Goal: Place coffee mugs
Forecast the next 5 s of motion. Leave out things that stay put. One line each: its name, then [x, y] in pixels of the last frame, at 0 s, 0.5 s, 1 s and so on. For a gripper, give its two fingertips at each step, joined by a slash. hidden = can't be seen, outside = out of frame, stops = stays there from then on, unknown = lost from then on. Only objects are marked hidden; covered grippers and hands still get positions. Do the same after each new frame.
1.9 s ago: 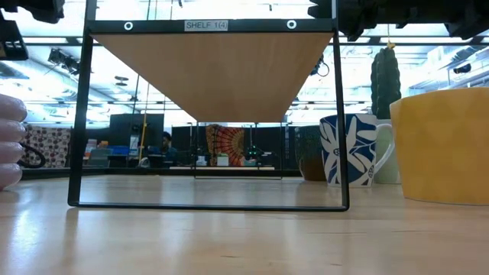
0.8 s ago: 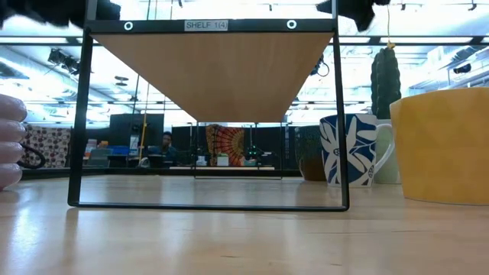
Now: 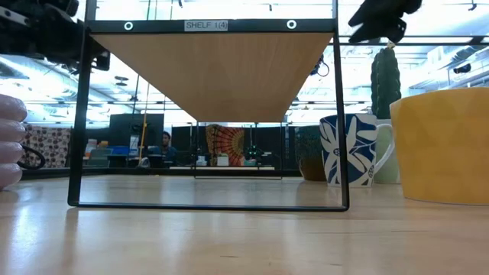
blue and white floral mug: [353, 150] [353, 150] [353, 150] [353, 150] [353, 150] [353, 150] [354, 150] [350, 135] [336, 103] [318, 78] [299, 54]
robot's left gripper: [114, 41]/[111, 40] [106, 39]/[104, 39] [115, 53]/[114, 52] [123, 60]/[122, 59] stops
robot's right gripper: [349, 28]/[350, 44] [381, 53]/[380, 69] [390, 59]/[387, 73] [392, 85]/[386, 93] [387, 120]/[381, 124] [387, 145]/[381, 146] [383, 148]/[381, 149] [383, 137]/[380, 138] [367, 94]/[364, 96] [349, 71]/[347, 72] [322, 54]/[320, 55]

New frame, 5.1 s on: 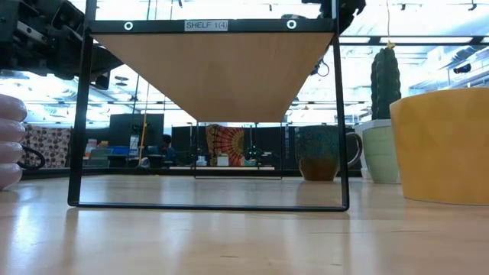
robot's right gripper: [316, 54]/[315, 55] [294, 66]/[293, 67] [289, 82]/[288, 84] [291, 82]/[291, 84] [285, 81]/[285, 84] [276, 76]/[278, 83] [276, 77]/[277, 83] [282, 66]/[283, 73] [297, 49]/[298, 60] [324, 54]/[325, 64] [360, 61]/[361, 71]

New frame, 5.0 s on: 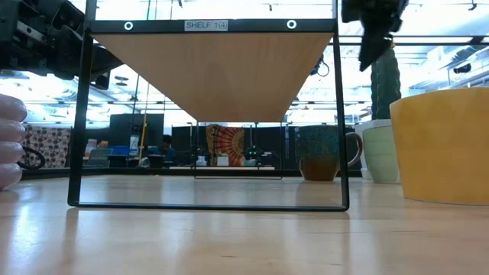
pale green mug: [389, 154] [389, 154] [389, 154] [389, 154] [388, 154] [387, 154] [387, 154] [388, 154] [377, 121] [365, 76] [347, 52]
robot's right gripper: [360, 61]/[361, 71] [370, 81]/[368, 90] [398, 96]/[407, 100] [419, 131]/[428, 131] [409, 147]/[419, 147] [413, 153]/[420, 153] [421, 153]/[424, 153] [425, 152]/[427, 153] [409, 118]/[410, 120] [396, 77]/[396, 80] [379, 55]/[379, 59]

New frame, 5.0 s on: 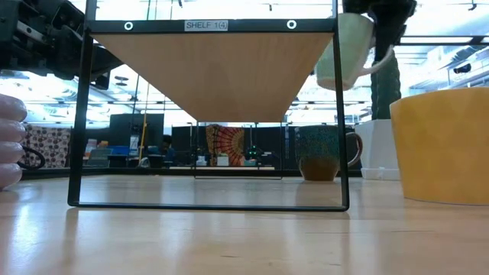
pale green mug: [347, 52] [293, 48] hidden hidden hidden hidden hidden hidden hidden hidden hidden
robot's right gripper: [379, 55]/[379, 59] [321, 50]/[320, 54] [297, 70]/[297, 73] [296, 74]/[295, 76] [293, 73]/[292, 76] [293, 74]/[292, 77] [288, 69]/[287, 76] [291, 63]/[289, 72] [296, 49]/[294, 60] [306, 73]/[304, 80] [285, 76]/[284, 83]

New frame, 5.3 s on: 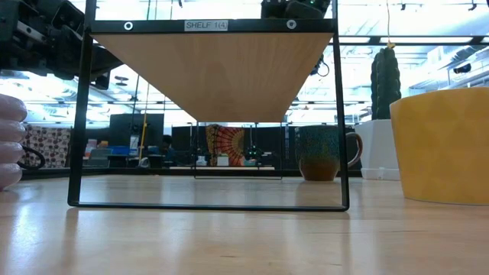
teal and brown speckled mug: [323, 152] [323, 152] [323, 152] [323, 152] [323, 152] [323, 152] [323, 152] [323, 152] [323, 152] [327, 152] [345, 150]
robot's right gripper: [281, 75]/[281, 81] [283, 71]/[282, 78] [306, 44]/[305, 52] [345, 68]/[346, 73] [353, 84]/[354, 88] [358, 102]/[359, 104] [351, 126]/[348, 126] [349, 151]/[345, 151] [347, 149]/[345, 149] [354, 150]/[352, 150] [373, 144]/[372, 144]

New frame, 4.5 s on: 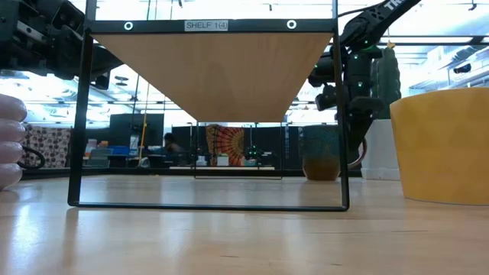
teal and brown speckled mug: [327, 152] [345, 150] [357, 137] [353, 113] [351, 76] [342, 44] [310, 30] [281, 25] [270, 26] [266, 27] [264, 28]
robot's right gripper: [354, 150]/[352, 150] [373, 144]/[372, 144] [380, 124]/[379, 125] [378, 106]/[377, 107] [378, 75]/[376, 77] [370, 46]/[367, 50] [349, 21]/[346, 25] [313, 27]/[312, 31] [304, 35]/[304, 39] [304, 32]/[303, 37] [298, 28]/[297, 33]

